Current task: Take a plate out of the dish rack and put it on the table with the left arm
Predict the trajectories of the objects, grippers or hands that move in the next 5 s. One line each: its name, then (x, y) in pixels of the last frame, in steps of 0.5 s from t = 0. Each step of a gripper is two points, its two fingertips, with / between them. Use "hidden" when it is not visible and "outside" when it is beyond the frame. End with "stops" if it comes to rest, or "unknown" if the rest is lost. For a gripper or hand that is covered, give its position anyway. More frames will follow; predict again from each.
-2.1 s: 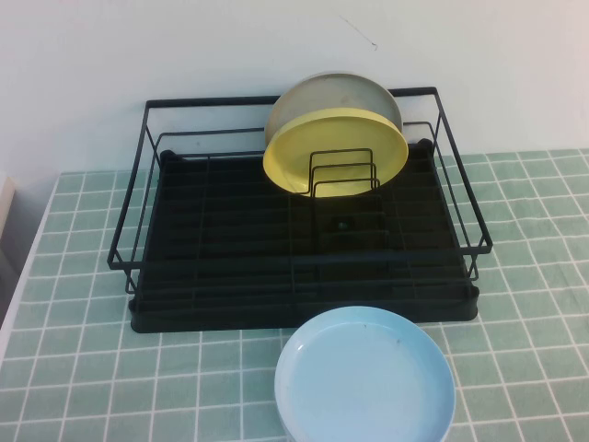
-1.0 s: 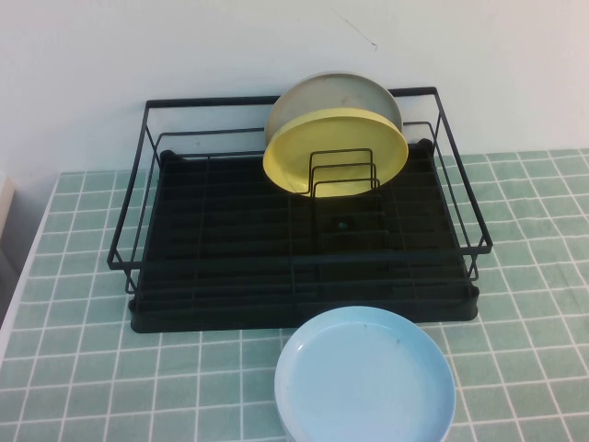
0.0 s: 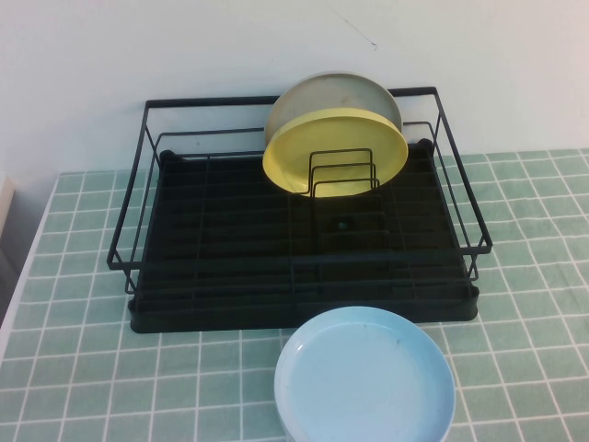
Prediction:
yellow plate: (335, 152) (335, 152) (335, 152) (335, 152) (335, 152) (335, 152) (336, 152) (337, 153) (348, 164) (361, 179) (369, 205)
robot's left gripper: outside outside outside outside (112, 113)/(113, 114) (238, 75)/(273, 106) (277, 83)/(310, 113) (281, 87)/(313, 108) (293, 83)/(301, 88) outside (277, 165)/(285, 166)

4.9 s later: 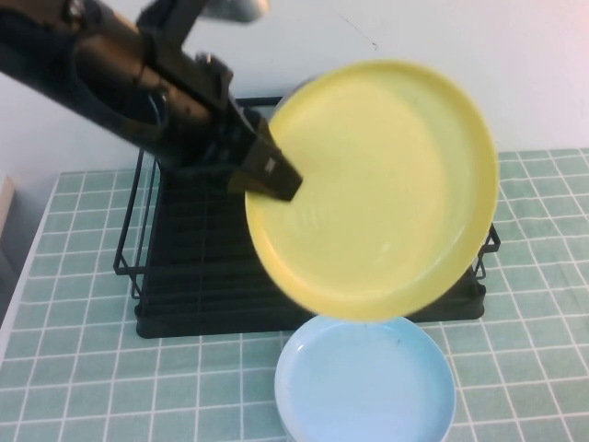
yellow plate: (372, 191) (357, 263) (343, 335) (356, 362) (363, 378) stops
robot's left gripper: (282, 125)/(290, 128) (306, 260)/(313, 256) (275, 345)/(282, 341) (298, 359)/(304, 355) (299, 365)/(323, 343) (258, 370)/(288, 354) (227, 299)/(228, 299) (71, 298)/(72, 298) (53, 298)/(53, 298) (61, 320)/(62, 320) outside

